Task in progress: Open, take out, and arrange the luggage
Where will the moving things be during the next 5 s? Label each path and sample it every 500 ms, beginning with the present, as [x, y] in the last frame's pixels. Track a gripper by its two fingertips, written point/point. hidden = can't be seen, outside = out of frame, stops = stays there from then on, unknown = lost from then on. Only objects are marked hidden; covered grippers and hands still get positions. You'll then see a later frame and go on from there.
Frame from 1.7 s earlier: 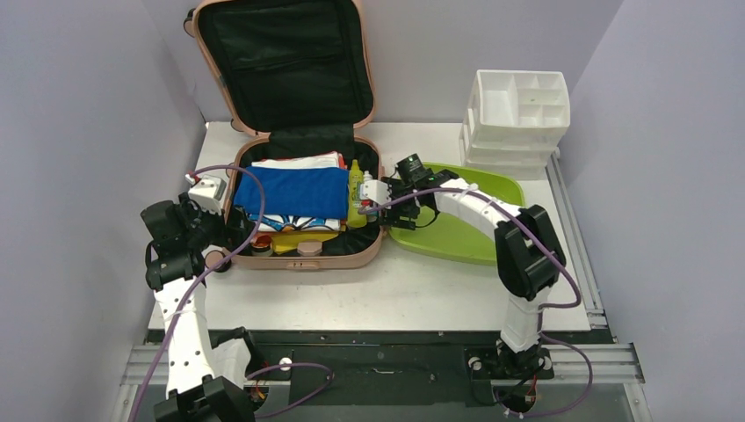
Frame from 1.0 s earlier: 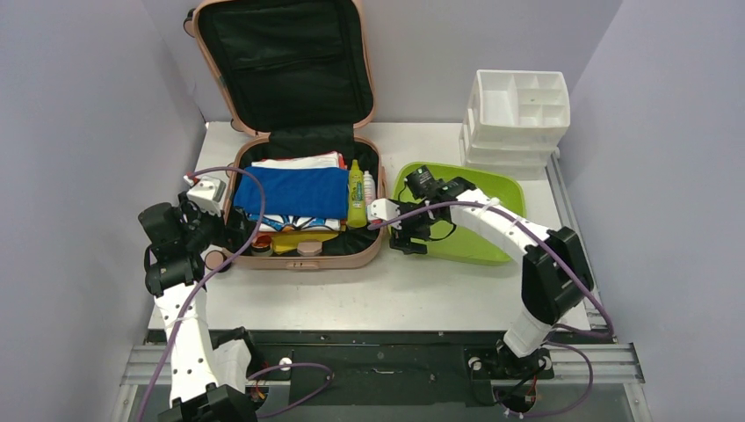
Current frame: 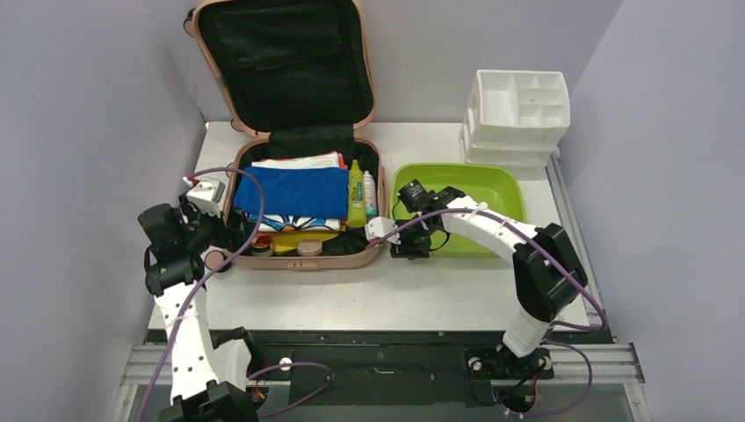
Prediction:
left gripper: [235, 249]/[241, 218] [265, 239]/[279, 214] [308, 231]/[320, 208] [327, 239]/[333, 224] [324, 230]/[328, 222] [319, 214]/[321, 208] [316, 202]/[318, 197] [315, 202]/[318, 197] [315, 202]/[318, 197] [315, 204]/[317, 192] [320, 223]/[318, 177]
right gripper: [396, 254]/[423, 256] [392, 189]/[393, 171] [415, 156]/[406, 145] [435, 154]/[424, 145] [434, 158]/[423, 148] [401, 175]/[389, 162] [376, 190]/[363, 164] [353, 203]/[354, 166] [347, 203]/[350, 166] [346, 191]/[346, 161] [345, 187]/[344, 166]

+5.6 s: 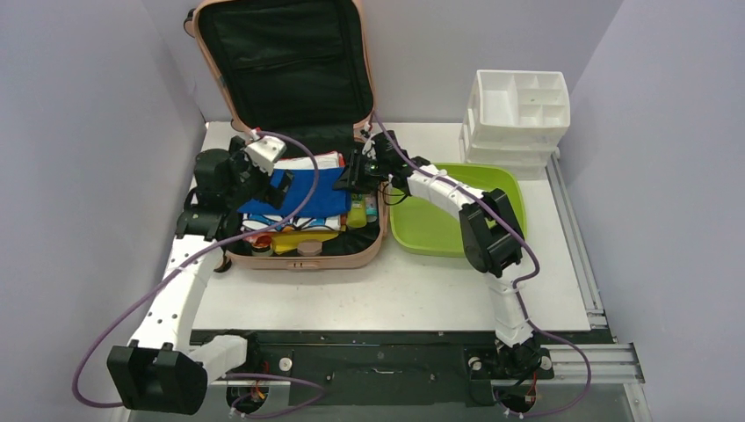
blue folded cloth: [293, 192] [308, 188] [338, 182] [392, 191] [440, 210] [455, 215] stops
left gripper: [272, 209]/[289, 178] [254, 223]/[264, 188] [248, 232]/[256, 197] [247, 233]/[254, 198] [248, 235]/[255, 199] [248, 235]/[255, 199] [265, 238]/[273, 205] [287, 242]/[297, 211] [306, 249]/[314, 222] [312, 249]/[318, 229] [309, 237]/[312, 226]
right gripper: [335, 188]/[338, 183] [350, 183]/[353, 178] [383, 174]/[385, 169] [435, 196]/[439, 194] [479, 204]/[483, 203] [493, 204]/[499, 203] [473, 188]/[474, 177] [444, 168]/[439, 144] [421, 171]/[411, 154] [411, 182]/[397, 174] [387, 186]/[382, 171]

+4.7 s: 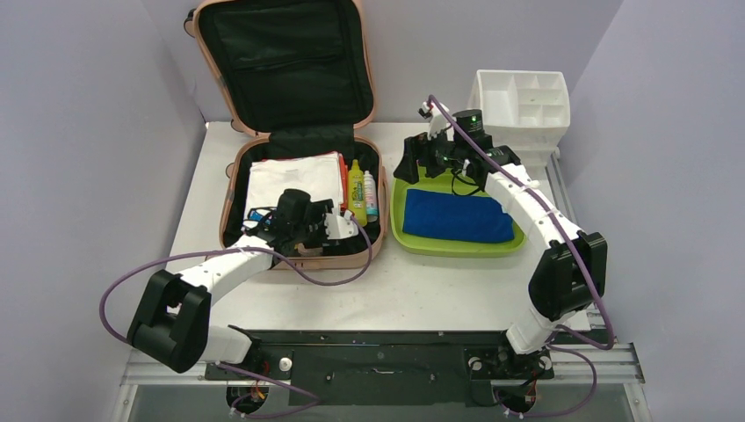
white cloth with blue flower print: [294, 194] [294, 191] [294, 189] [293, 187] [293, 187] [293, 189] [292, 193] [292, 194] [314, 189] [345, 183] [392, 193]
left gripper: [311, 246]/[315, 230] [307, 229]/[310, 223] [301, 221]/[303, 215] [296, 217]/[298, 211] [293, 217]/[296, 211] [298, 223]/[307, 211] [300, 227]/[317, 205] [263, 219]/[277, 188] [237, 240]/[244, 206] [232, 249]/[237, 214] [232, 249]/[237, 215]
right gripper: [410, 182]/[395, 174] [367, 190]/[370, 169] [357, 185]/[347, 169] [351, 189]/[334, 172] [348, 192]/[327, 171] [345, 191]/[324, 170] [343, 193]/[323, 172] [326, 192]/[324, 184] [342, 182]/[346, 178] [376, 182]/[380, 178] [423, 193]/[426, 190]

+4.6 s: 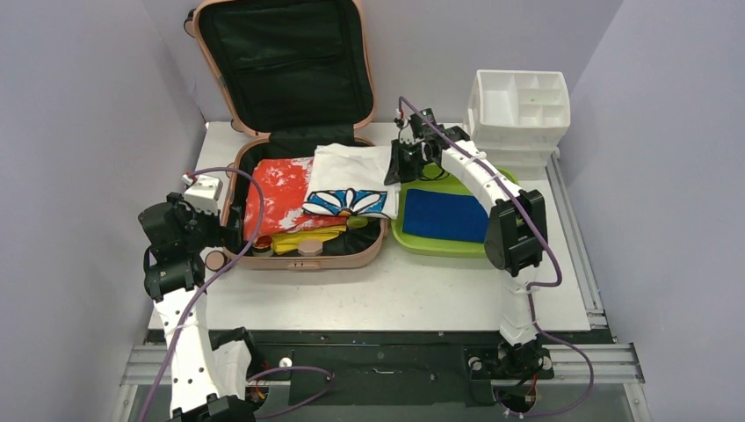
white cloth with blue flower print: [353, 182] [406, 197] [454, 211] [458, 210] [461, 209] [463, 212] stops
left gripper: [232, 249]/[237, 215] [232, 249]/[237, 215] [232, 249]/[237, 215] [232, 249]/[237, 215] [232, 249]/[237, 215] [232, 249]/[237, 215] [232, 249]/[237, 215] [264, 236]/[277, 206] [269, 209]/[279, 182] [258, 197]/[260, 169] [261, 197]/[262, 170]
right gripper: [385, 183]/[389, 180] [436, 197]/[440, 193] [482, 210]/[485, 206] [485, 207]/[489, 204] [489, 203]/[494, 200] [496, 197]/[504, 192] [504, 190]/[513, 185] [428, 182]/[441, 171] [373, 191]/[380, 171] [364, 194]/[371, 172] [357, 199]/[363, 174]

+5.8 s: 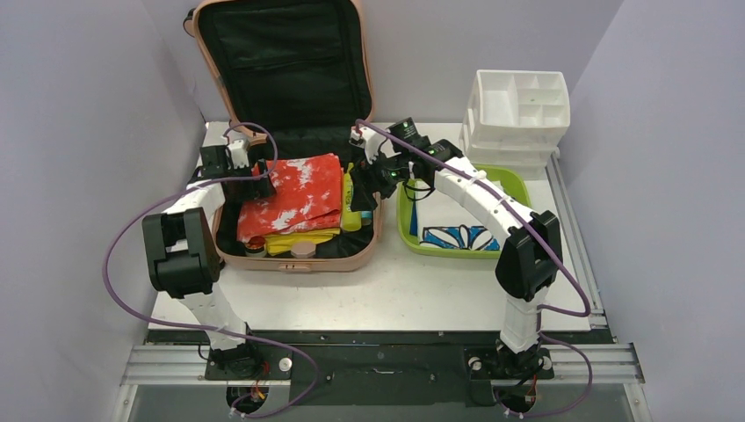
left gripper: [263, 196]/[262, 170] [263, 196]/[261, 173] [295, 210]/[310, 188] [307, 230]/[321, 215] [307, 229]/[314, 217] [304, 220]/[309, 213] [302, 214]/[306, 208] [300, 209]/[304, 203] [297, 204]/[301, 198] [289, 195]/[292, 189] [284, 192]/[287, 187]
right gripper: [354, 210]/[355, 178] [355, 201]/[353, 173] [354, 205]/[357, 178] [402, 188]/[410, 165] [408, 188]/[416, 163] [400, 191]/[408, 165] [388, 191]/[397, 165] [377, 190]/[386, 164] [365, 189]/[376, 163] [359, 170]/[350, 134] [335, 198]/[333, 169]

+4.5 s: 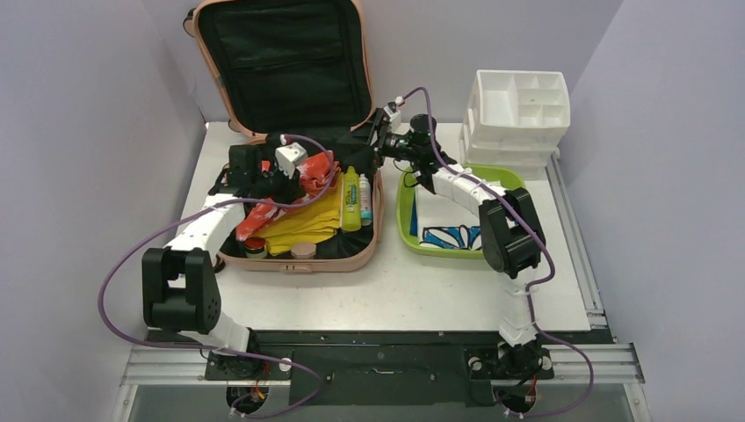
red and white tie-dye cloth: [287, 190] [285, 187] [284, 187] [284, 187] [283, 189] [284, 195] [285, 199] [285, 202] [288, 204] [302, 201] [340, 192]
left gripper: [289, 195]/[292, 189] [284, 192]/[288, 187] [284, 196]/[287, 190] [285, 198]/[289, 192] [285, 203]/[291, 195] [283, 217]/[295, 201] [280, 222]/[293, 206] [276, 227]/[290, 211] [260, 227]/[270, 206] [236, 223]/[242, 196] [232, 226]/[239, 199]
right gripper: [360, 170]/[350, 134] [335, 198]/[333, 169] [331, 188]/[327, 161] [324, 185]/[322, 158] [323, 189]/[318, 161] [325, 192]/[321, 164] [326, 195]/[318, 168] [327, 199]/[315, 173] [324, 199]/[317, 181] [327, 194]/[330, 189] [363, 183]/[367, 178]

